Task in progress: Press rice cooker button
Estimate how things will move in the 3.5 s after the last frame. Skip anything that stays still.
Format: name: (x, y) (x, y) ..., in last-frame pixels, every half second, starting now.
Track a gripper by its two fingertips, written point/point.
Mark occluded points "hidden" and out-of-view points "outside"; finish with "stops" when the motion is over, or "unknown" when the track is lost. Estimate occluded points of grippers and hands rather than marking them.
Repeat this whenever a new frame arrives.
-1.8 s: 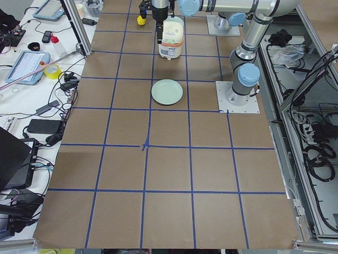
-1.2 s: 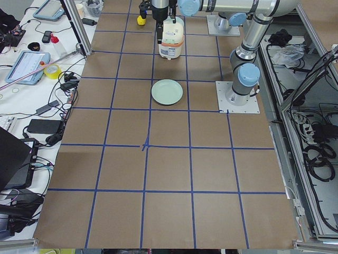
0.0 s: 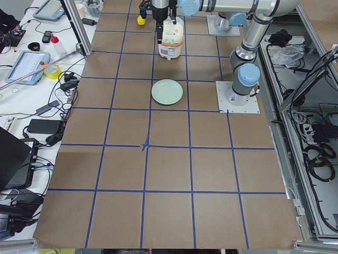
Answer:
white rice cooker lid: (172, 32) (172, 29) (172, 28) stops
right gripper: (175, 24)/(175, 23) (169, 16)/(169, 15) outside outside outside outside outside outside

